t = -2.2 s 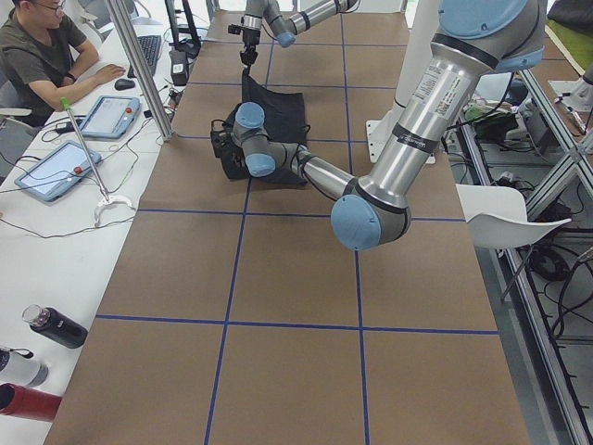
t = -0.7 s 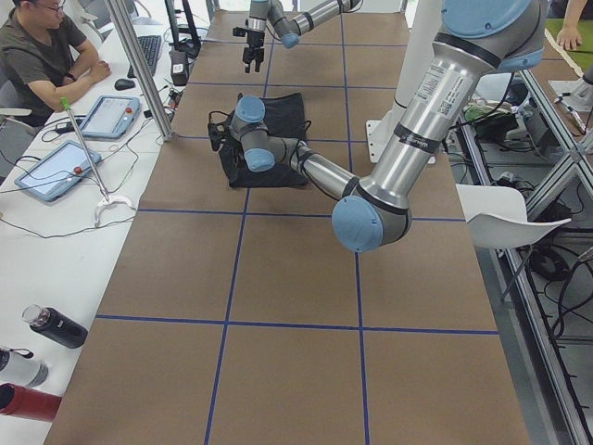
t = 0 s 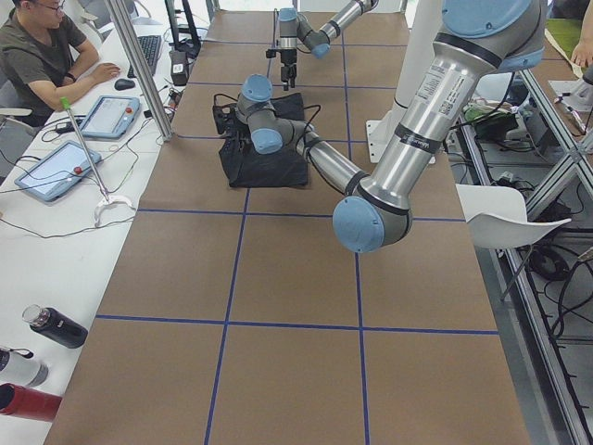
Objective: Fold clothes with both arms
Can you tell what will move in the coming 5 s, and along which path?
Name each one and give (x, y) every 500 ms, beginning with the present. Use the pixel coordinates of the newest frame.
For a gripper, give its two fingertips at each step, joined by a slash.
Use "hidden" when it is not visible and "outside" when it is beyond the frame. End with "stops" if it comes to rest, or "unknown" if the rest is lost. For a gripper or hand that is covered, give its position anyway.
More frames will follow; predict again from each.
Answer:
black garment: (267, 140) (267, 140) (267, 140) (268, 140) (278, 141) (289, 143) (298, 144) stops
robot's left gripper: (241, 149)/(236, 127) (242, 148)/(237, 126) (242, 148)/(237, 126) (242, 149)/(237, 127) (242, 146)/(237, 123) (246, 149)/(241, 126) (249, 153)/(243, 130) (267, 160)/(263, 138) (277, 178)/(272, 157) (277, 192)/(271, 173) (282, 196)/(276, 177)
robot's right gripper: (289, 90)/(295, 88) (297, 96)/(302, 92) (298, 97)/(302, 95) (304, 97)/(304, 96) (328, 93)/(328, 93) (358, 103)/(358, 103) (367, 107)/(367, 107) (333, 94)/(336, 94) (304, 76)/(309, 78) (300, 72)/(306, 75) (299, 72)/(305, 74)

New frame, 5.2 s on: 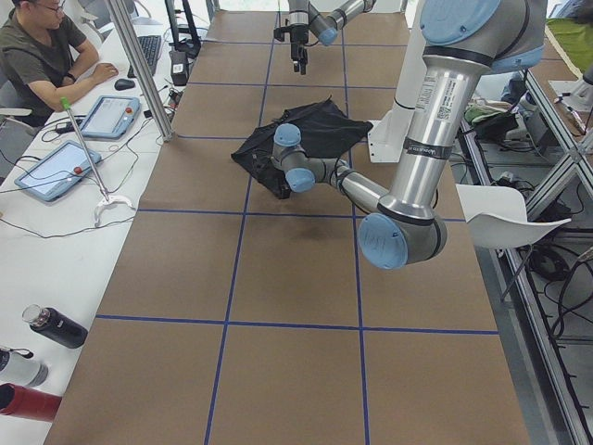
black garment: (299, 145) (299, 145) (299, 144) (296, 142) (291, 140) (282, 139) (275, 139) (272, 140) stops
robot's left gripper: (283, 197)/(277, 178) (282, 197)/(277, 182) (279, 186)/(279, 186) (264, 178)/(264, 177) (240, 162)/(240, 162) (224, 146)/(223, 146) (213, 141)/(213, 140) (209, 142)/(209, 142) (203, 147)/(201, 138) (201, 150)/(199, 129) (219, 151)/(218, 129)
robot's right gripper: (298, 72)/(305, 74) (298, 71)/(304, 73) (298, 71)/(304, 73) (297, 71)/(304, 73) (296, 70)/(302, 72) (293, 66)/(301, 68) (292, 64)/(299, 66) (292, 63)/(300, 65) (292, 63)/(300, 65) (292, 61)/(299, 63) (293, 68)/(299, 70)

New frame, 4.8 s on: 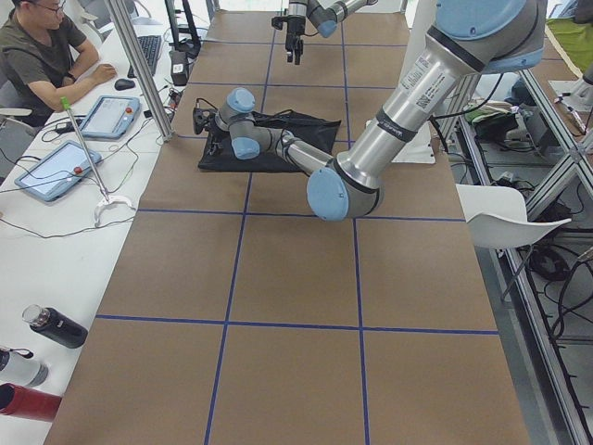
robot's left gripper: (210, 152)/(209, 131) (227, 150)/(226, 128) (234, 153)/(232, 131) (236, 157)/(234, 134) (237, 156)/(236, 134) (237, 155)/(236, 133) (238, 154)/(236, 132) (238, 153)/(237, 130) stops
robot's right gripper: (292, 62)/(298, 64) (297, 81)/(300, 80) (314, 108)/(313, 99) (328, 120)/(323, 108) (333, 123)/(328, 110) (335, 124)/(329, 111) (335, 124)/(329, 111) (334, 122)/(328, 109) (331, 118)/(326, 105) (327, 113)/(322, 100) (324, 113)/(319, 100)

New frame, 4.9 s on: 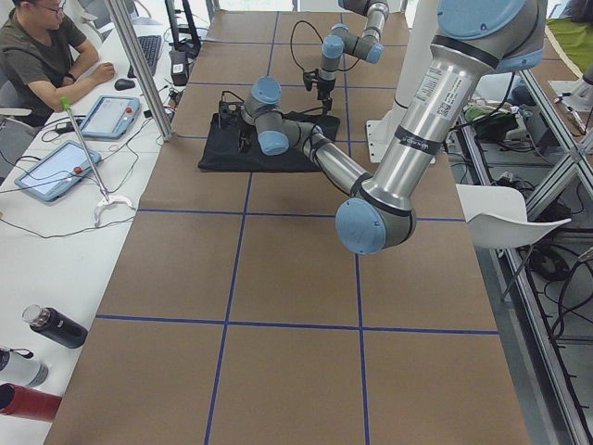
robot's right gripper: (325, 113)/(320, 100) (318, 114)/(313, 101) (309, 116)/(305, 103) (305, 119)/(300, 105) (303, 119)/(299, 105) (302, 118)/(298, 104) (305, 120)/(300, 106) (306, 122)/(302, 108) (303, 117)/(298, 104) (301, 112)/(296, 99) (296, 110)/(292, 97)

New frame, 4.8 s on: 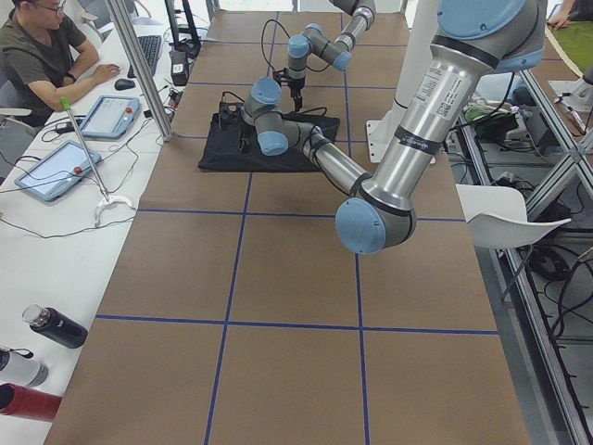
robot's left gripper: (240, 149)/(239, 127) (240, 150)/(239, 128) (240, 151)/(239, 128) (240, 150)/(239, 127) (240, 150)/(239, 127) (240, 149)/(239, 127) (240, 149)/(239, 126) (240, 149)/(239, 126) (240, 148)/(239, 125) (240, 142)/(240, 119) (241, 136)/(241, 113)
robot's right gripper: (299, 110)/(295, 97) (292, 113)/(288, 100) (286, 120)/(282, 107) (288, 121)/(284, 108) (288, 120)/(285, 107) (286, 116)/(283, 103) (284, 112)/(282, 100) (279, 111)/(276, 99) (266, 114)/(264, 102) (262, 117)/(261, 105) (262, 119)/(260, 107)

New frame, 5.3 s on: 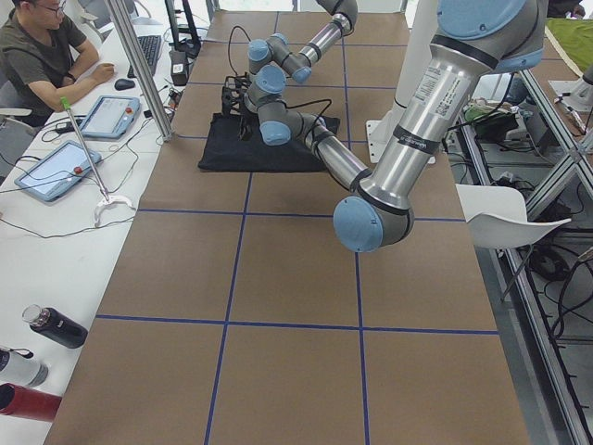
robot's left gripper: (241, 135)/(241, 112) (241, 135)/(241, 112) (241, 133)/(241, 110) (244, 131)/(244, 108) (273, 128)/(270, 105) (305, 139)/(300, 117) (324, 156)/(318, 134) (333, 164)/(326, 144) (336, 167)/(329, 148) (337, 168)/(330, 151) (336, 167)/(332, 154)
robot's right gripper: (261, 119)/(260, 106) (258, 115)/(257, 103) (257, 113)/(256, 101) (255, 107)/(254, 96) (266, 93)/(267, 85) (283, 84)/(285, 78) (291, 79)/(293, 74) stops

